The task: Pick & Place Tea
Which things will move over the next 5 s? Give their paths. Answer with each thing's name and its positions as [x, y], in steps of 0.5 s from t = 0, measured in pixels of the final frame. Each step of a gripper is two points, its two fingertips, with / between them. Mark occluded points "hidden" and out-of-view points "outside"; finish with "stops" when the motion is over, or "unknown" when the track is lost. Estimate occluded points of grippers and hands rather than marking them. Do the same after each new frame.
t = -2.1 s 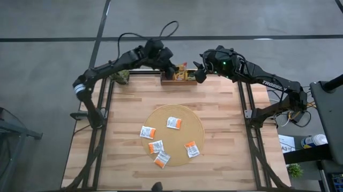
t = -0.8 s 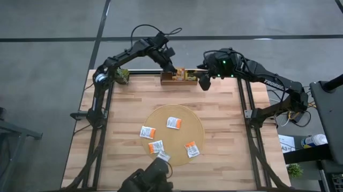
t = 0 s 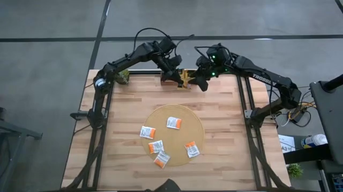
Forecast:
yellow-orange tea packet: [185, 79] [185, 79] [187, 79] [188, 77] [189, 70] [191, 64] [192, 60] [192, 60] [191, 60] [189, 61] [186, 60]
robot's left gripper: [182, 83]/[182, 83] [182, 82]/[182, 82] [182, 81]/[182, 81] [182, 78]/[181, 81] [180, 68]/[179, 73] [182, 57]/[182, 63] [186, 56]/[186, 61] [188, 56]/[188, 61] [188, 59]/[188, 59] [186, 60]/[186, 60] [182, 59]/[182, 59]
robot's right gripper: [188, 82]/[190, 77] [187, 85]/[187, 82] [187, 84]/[187, 83] [191, 80]/[191, 80] [196, 70]/[196, 70] [193, 64]/[193, 63] [192, 62]/[192, 61] [192, 62]/[193, 62] [192, 62]/[193, 62] [192, 62]/[194, 58] [194, 67]/[197, 61]

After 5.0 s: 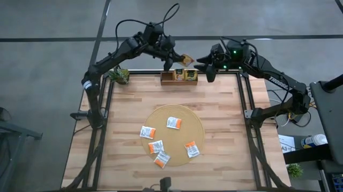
yellow-orange tea packet: [186, 60] [183, 66] [181, 69] [180, 72] [179, 74] stops
robot's left gripper: [182, 59]/[182, 59] [179, 64]/[179, 64] [179, 70]/[179, 70] [177, 74]/[177, 74] [177, 73]/[177, 73] [176, 75]/[176, 76] [176, 72]/[176, 76] [176, 71]/[177, 74] [175, 67]/[176, 70] [164, 70]/[165, 72] [167, 73]/[168, 76]
robot's right gripper: [194, 67]/[197, 61] [198, 68]/[201, 62] [200, 65]/[203, 60] [201, 66]/[204, 61] stops

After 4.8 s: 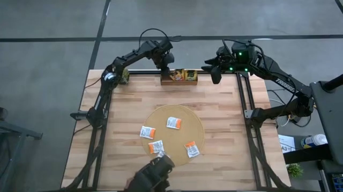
robot's left gripper: [166, 72]/[167, 74] [171, 72]/[172, 74] [173, 71]/[174, 73] [174, 73]/[175, 75] [174, 74]/[175, 74] [176, 72]/[176, 72] [175, 73]/[175, 73] [175, 73]/[175, 74] [175, 70]/[176, 72] [169, 71]/[170, 73] [166, 74]/[166, 74]

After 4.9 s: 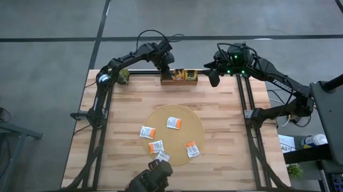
robot's left gripper: [167, 72]/[167, 72] [166, 75]/[166, 75] [167, 75]/[167, 75] [171, 73]/[171, 73] [173, 70]/[173, 70] [176, 67]/[176, 67] [173, 64]/[173, 64] [177, 66]/[177, 66] [176, 64]/[176, 64] [179, 66]/[179, 66] [179, 70]/[179, 70]

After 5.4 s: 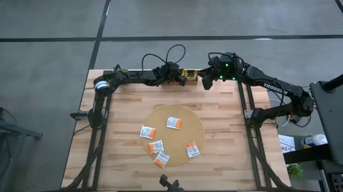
robot's left gripper: [181, 73]/[181, 73] [183, 70]/[183, 70] [184, 75]/[184, 75] [180, 75]/[180, 75] [178, 77]/[178, 77] [179, 78]/[179, 78] [182, 72]/[182, 72] [179, 78]/[179, 78] [179, 79]/[179, 79] [180, 80]/[180, 80] [181, 78]/[181, 78]

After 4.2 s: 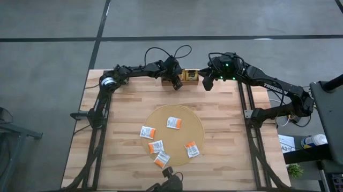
robot's left gripper: [179, 79]/[179, 79] [181, 80]/[181, 80] [181, 77]/[181, 77] [177, 79]/[177, 79] [164, 85]/[164, 85] [159, 91]/[160, 95] [160, 104]/[161, 108] [150, 129]/[151, 132] [145, 126]/[148, 128] [141, 129]/[145, 131] [141, 131]/[145, 133]
robot's right gripper: [198, 73]/[200, 71] [199, 73]/[200, 72] [198, 74]/[200, 71] [198, 74]/[200, 71] [197, 76]/[200, 71] [197, 78]/[199, 74] [195, 96]/[197, 91] [194, 106]/[195, 100] stops

